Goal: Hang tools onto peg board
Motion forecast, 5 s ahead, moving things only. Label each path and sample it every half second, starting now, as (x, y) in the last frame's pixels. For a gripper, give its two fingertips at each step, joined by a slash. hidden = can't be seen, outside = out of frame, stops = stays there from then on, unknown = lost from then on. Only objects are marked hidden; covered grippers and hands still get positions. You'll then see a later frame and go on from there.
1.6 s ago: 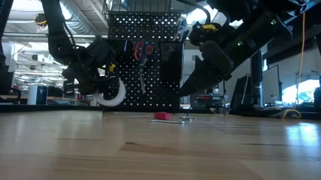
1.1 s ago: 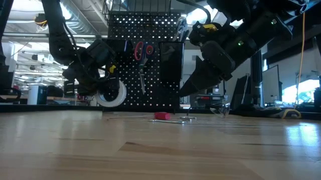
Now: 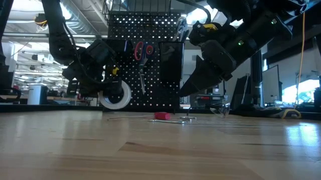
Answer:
robot's left gripper: (99, 96)/(107, 96) (101, 92)/(109, 92) (101, 92)/(109, 93) (104, 87)/(112, 89) (100, 89)/(108, 90) (99, 87)/(107, 87) (101, 88)/(109, 88) stops
robot's right gripper: (178, 95)/(182, 95) (178, 95)/(182, 95) (178, 95)/(182, 95) (178, 95)/(182, 95) (178, 95)/(182, 95) (178, 94)/(182, 95) (178, 94)/(182, 95) (178, 94)/(182, 95) (163, 75)/(169, 78) (141, 76)/(145, 70) (124, 82)/(125, 80)

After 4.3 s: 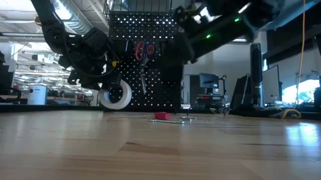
robot's left gripper: (101, 88)/(109, 89) (101, 89)/(109, 89) (101, 88)/(109, 89) (102, 88)/(109, 89) (102, 88)/(109, 89) (101, 89)/(109, 89) (104, 88)/(111, 89) (105, 88)/(112, 90) (102, 90)/(109, 93) (103, 90)/(109, 94) (103, 91)/(108, 96)
robot's right gripper: (151, 66)/(157, 65) (126, 84)/(127, 78) (125, 81)/(125, 80) (124, 87)/(124, 86) (125, 84)/(125, 84) (125, 84)/(125, 83) (127, 84)/(127, 84) (127, 84)/(127, 84) (127, 85)/(127, 85) (128, 87)/(128, 87) (128, 88)/(128, 88)

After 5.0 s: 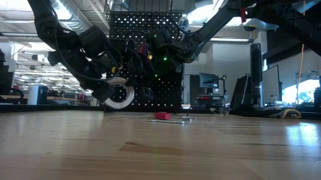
robot's left gripper: (103, 91)/(108, 96) (99, 86)/(105, 91) (93, 87)/(99, 92) (96, 89)/(102, 94) (97, 88)/(101, 94) (96, 89)/(101, 94) (91, 92)/(95, 98) (87, 95)/(90, 102) (89, 93)/(92, 100) (92, 84)/(96, 90) (92, 82)/(96, 88)
robot's right gripper: (128, 88)/(128, 88) (128, 88)/(128, 88) (128, 88)/(128, 88) (128, 88)/(128, 88) (127, 88)/(127, 88) (127, 88)/(127, 88) (127, 88)/(127, 88) (127, 85)/(127, 85) (124, 77)/(124, 77) (124, 72)/(124, 72) (123, 70)/(123, 70)

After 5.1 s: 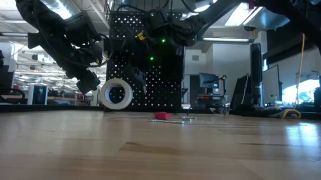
silver wrench: (167, 122) (167, 122) (167, 122) (167, 122) (167, 122) (167, 122) (166, 122) (162, 120) (149, 76) (135, 31) (120, 20)
robot's left gripper: (92, 82)/(96, 88) (94, 88)/(97, 94) (109, 87)/(110, 87) (145, 73)/(144, 69) (162, 98)/(162, 99) (158, 119)/(157, 121) (155, 128)/(154, 129) (155, 120)/(155, 120) (146, 73)/(146, 73) (132, 30)/(132, 30) (116, 17)/(116, 17)
robot's right gripper: (123, 72)/(123, 72) (127, 72)/(127, 72) (179, 69)/(178, 69) (212, 69)/(212, 69) (229, 85)/(229, 85) (236, 81)/(236, 81) stops

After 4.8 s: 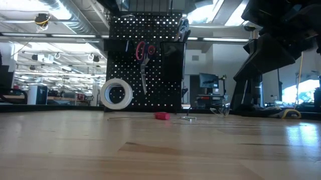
silver wrench: (122, 17) (117, 25) hidden hidden hidden hidden hidden hidden hidden hidden hidden
silver wrench: (188, 118) (188, 118) (188, 118) (188, 118) (188, 118) (188, 118) (188, 118) (188, 118) (185, 119) (176, 120) (170, 120)
red-handled screwdriver: (141, 116) (141, 116) (141, 116) (141, 116) (141, 116) (142, 116) (142, 116) (142, 116) (143, 116) (144, 116) (148, 116)
robot's left gripper: (120, 17)/(120, 17) (114, 25)/(114, 25) (119, 38)/(119, 38) (118, 36)/(122, 37) (110, 19)/(113, 17) (122, 43)/(124, 40) (134, 109)/(136, 111) (124, 119)/(127, 122) (140, 97)/(143, 97) (149, 115)/(153, 114) (149, 106)/(154, 104)
robot's right gripper: (236, 81)/(236, 81) (236, 81)/(236, 81) (236, 81)/(236, 81) (236, 81)/(236, 81) (236, 81)/(236, 81) (218, 81)/(218, 81) (194, 94)/(194, 94) (185, 120)/(185, 120) (183, 121)/(183, 121) (192, 112)/(192, 112) (186, 126)/(186, 126)

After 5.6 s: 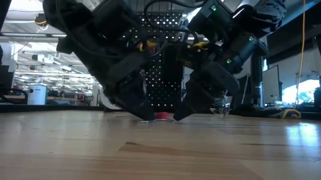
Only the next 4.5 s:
silver wrench: (158, 120) (139, 119) (135, 119) (134, 102) (129, 68) (122, 49) (114, 30) hidden hidden hidden
robot's left gripper: (145, 124)/(148, 124) (131, 117)/(132, 120) (124, 129)/(124, 129) (127, 113)/(127, 113) (129, 49)/(129, 49) (116, 18)/(116, 18) (110, 32)/(110, 32) (113, 38)/(113, 38) (114, 39)/(117, 39) (107, 26)/(110, 25)
robot's right gripper: (174, 119)/(174, 119) (179, 122)/(179, 122) (179, 122)/(179, 122) (187, 123)/(187, 123) (194, 112)/(194, 111) (189, 109)/(189, 109) stops

